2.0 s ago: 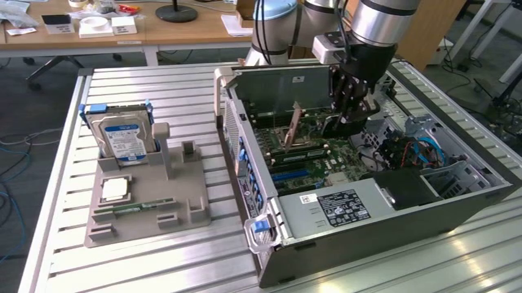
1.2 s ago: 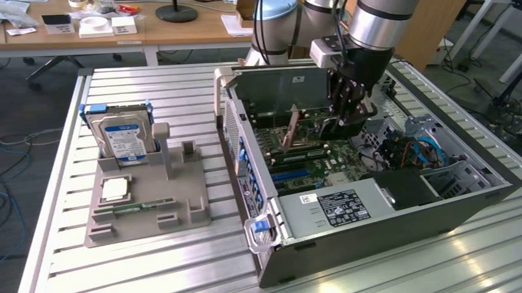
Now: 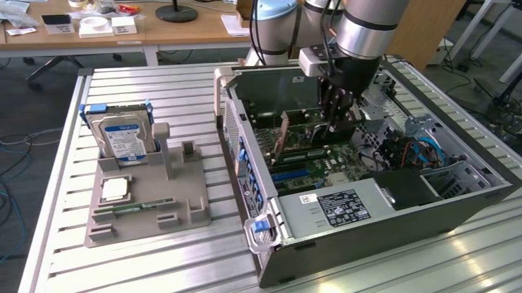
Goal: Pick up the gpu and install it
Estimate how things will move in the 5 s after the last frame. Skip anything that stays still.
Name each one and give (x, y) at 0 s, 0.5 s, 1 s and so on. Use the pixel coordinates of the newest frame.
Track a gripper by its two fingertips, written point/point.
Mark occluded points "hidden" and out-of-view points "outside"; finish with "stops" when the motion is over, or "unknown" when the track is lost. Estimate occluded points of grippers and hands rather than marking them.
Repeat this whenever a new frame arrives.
graphics card with metal bracket: (316, 135) (315, 137) (313, 140) (312, 143) (312, 143) (312, 144) (310, 146) (308, 148) (306, 150) stops
gripper: (324, 131)/(327, 137) (321, 133)/(325, 139) (321, 136)/(324, 142) (319, 139)/(322, 145) (319, 139)/(322, 145) (318, 140)/(321, 147) (317, 143)/(320, 149) (314, 144)/(317, 150) (313, 146)/(316, 152) stops

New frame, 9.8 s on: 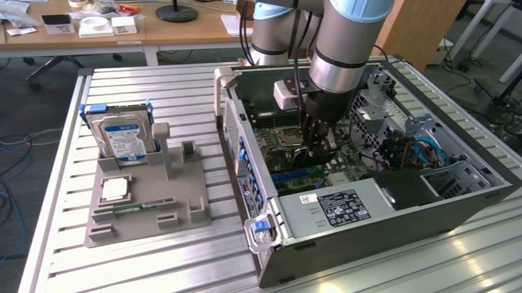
gripper: (305, 154)/(308, 160) (303, 154)/(306, 161) (302, 155)/(305, 161) (302, 156)/(305, 162) (300, 156)/(303, 163) (299, 158)/(302, 164) stops

